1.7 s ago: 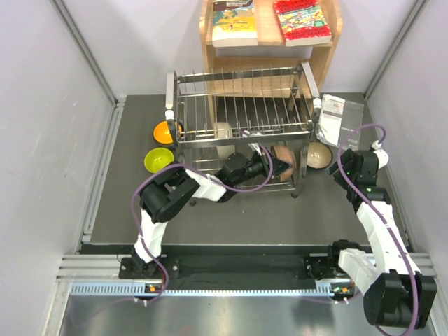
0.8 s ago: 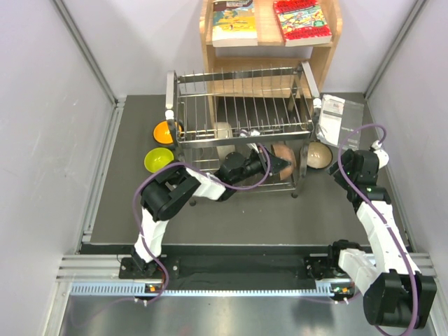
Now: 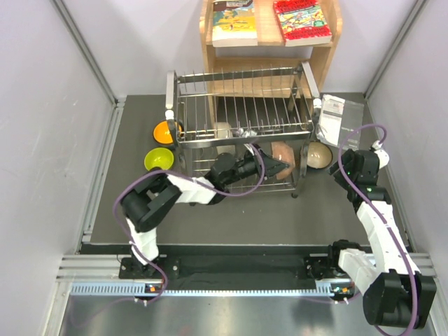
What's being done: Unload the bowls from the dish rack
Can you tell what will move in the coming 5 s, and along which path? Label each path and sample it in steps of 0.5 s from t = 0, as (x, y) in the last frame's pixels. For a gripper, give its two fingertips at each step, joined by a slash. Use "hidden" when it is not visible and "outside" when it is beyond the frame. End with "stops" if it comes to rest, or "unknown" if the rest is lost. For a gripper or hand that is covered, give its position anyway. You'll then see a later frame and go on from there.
brown bowl: (282, 160) (279, 179) (294, 192) (306, 216) (318, 202) (323, 196) (322, 194) stops
robot's left gripper: (289, 164)/(290, 164) (284, 190)/(286, 192) (301, 213)/(301, 215) (310, 237)/(310, 239) (319, 219)/(319, 221) (320, 202)/(321, 212) (313, 198)/(316, 210) (316, 191)/(321, 204) (305, 201)/(310, 213) (308, 197)/(313, 209) (307, 195)/(313, 207)
robot's right gripper: (331, 167)/(345, 179) (331, 167)/(346, 179) (335, 166)/(351, 180) (341, 169)/(358, 184) (342, 177)/(361, 194) (344, 179)/(362, 196) (342, 178)/(360, 194) (339, 180)/(357, 196) (336, 184)/(352, 198) (336, 190)/(345, 197) (336, 195)/(339, 197)

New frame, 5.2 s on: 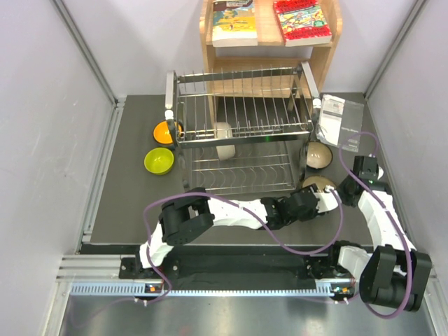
brown bowl: (320, 191) (323, 189) (327, 190) (332, 173) (327, 160) (317, 147) stops
robot's left gripper: (307, 194)/(313, 206) (299, 195)/(305, 207) (287, 198)/(295, 211) (279, 197)/(289, 210) (272, 195)/(282, 207) (265, 195)/(275, 207) (262, 197)/(272, 208) (261, 197)/(271, 208) (256, 197)/(266, 207) (224, 175)/(242, 181) (201, 159)/(221, 160)
robot's right gripper: (336, 197)/(338, 198) (339, 197)/(340, 198) (343, 196)/(345, 198) (347, 186)/(349, 187) (346, 160)/(347, 161) (329, 153)/(331, 154) (330, 154)/(332, 156) (327, 155)/(332, 159) (324, 153)/(332, 161) (335, 146)/(347, 158) (324, 168)/(338, 180)

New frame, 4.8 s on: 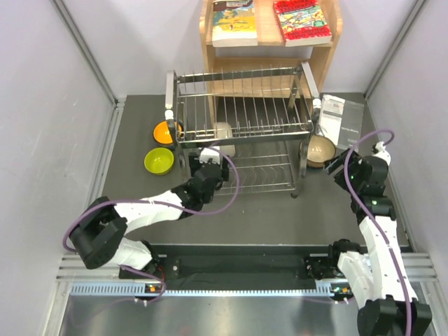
off-white bowl: (224, 141) (224, 141) (225, 139) (224, 139) (223, 140) (226, 141) (229, 142) (233, 143) (238, 151) (245, 161) (254, 177)
robot's left gripper: (203, 161)/(223, 163) (204, 154)/(224, 155) (211, 147)/(230, 149) (213, 149)/(230, 152) (222, 144)/(236, 148) (228, 145)/(234, 146) (235, 140)/(239, 141) (243, 144)/(243, 144) (250, 156)/(251, 156) (265, 180)/(265, 181) (263, 197)/(264, 197)
robot's right gripper: (326, 162)/(341, 174) (323, 172)/(338, 182) (321, 175)/(336, 185) (319, 178)/(335, 188) (319, 179)/(334, 189) (318, 180)/(333, 189) (317, 182)/(332, 192) (317, 182)/(332, 191) (320, 179)/(334, 189) (325, 172)/(339, 184) (325, 176)/(339, 187)

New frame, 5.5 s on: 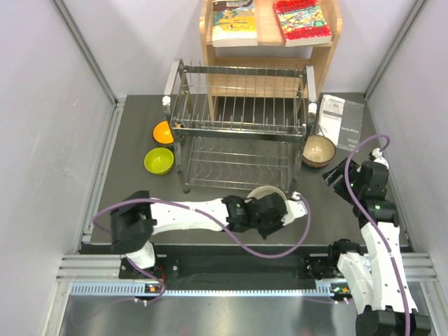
off-white bowl: (267, 202) (289, 216) (311, 216) (317, 195) (316, 189) stops
robot's left gripper: (275, 227)/(275, 228) (294, 243)/(294, 244) (314, 243)/(314, 244) (319, 219)/(320, 219) (323, 200)/(325, 210) (315, 197)/(319, 210) (317, 190)/(324, 206) (313, 168)/(325, 186) (288, 188)/(301, 207) (269, 194)/(283, 209) (264, 196)/(278, 210)
robot's right gripper: (325, 175)/(340, 187) (331, 169)/(346, 180) (346, 167)/(361, 179) (348, 173)/(363, 186) (352, 170)/(369, 184) (358, 162)/(376, 179) (364, 155)/(381, 174) (355, 168)/(373, 186) (336, 185)/(351, 200) (332, 188)/(345, 200) (330, 191)/(336, 197)

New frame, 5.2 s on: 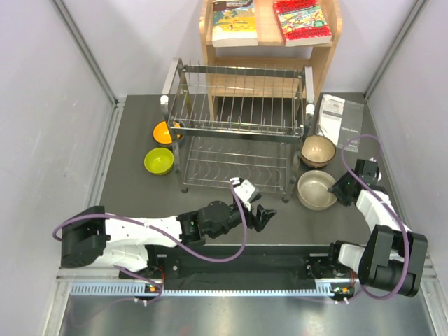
robot's left gripper: (262, 196)/(276, 211) (259, 198)/(273, 211) (251, 197)/(267, 209) (202, 186)/(222, 187) (199, 188)/(220, 190) (199, 188)/(220, 189) (198, 188)/(219, 189) (180, 191)/(200, 188) (152, 186)/(174, 177) (165, 167)/(190, 161) (127, 149)/(151, 137)
robot's right gripper: (330, 191)/(336, 197) (330, 187)/(337, 194) (334, 173)/(348, 188) (330, 170)/(342, 183) (308, 179)/(320, 188) (293, 177)/(305, 185) (291, 175)/(305, 183) (312, 167)/(329, 175) (319, 160)/(337, 170) (321, 158)/(340, 167) (322, 160)/(341, 169)

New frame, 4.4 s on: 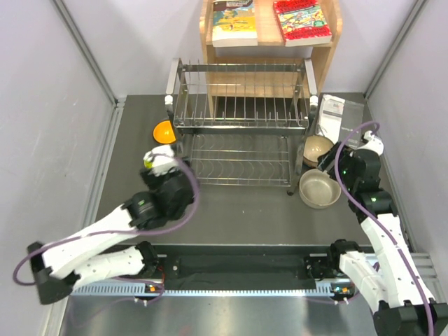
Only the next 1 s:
robot's left gripper: (159, 172)/(184, 166) (133, 150)/(157, 138) (128, 158)/(148, 147)

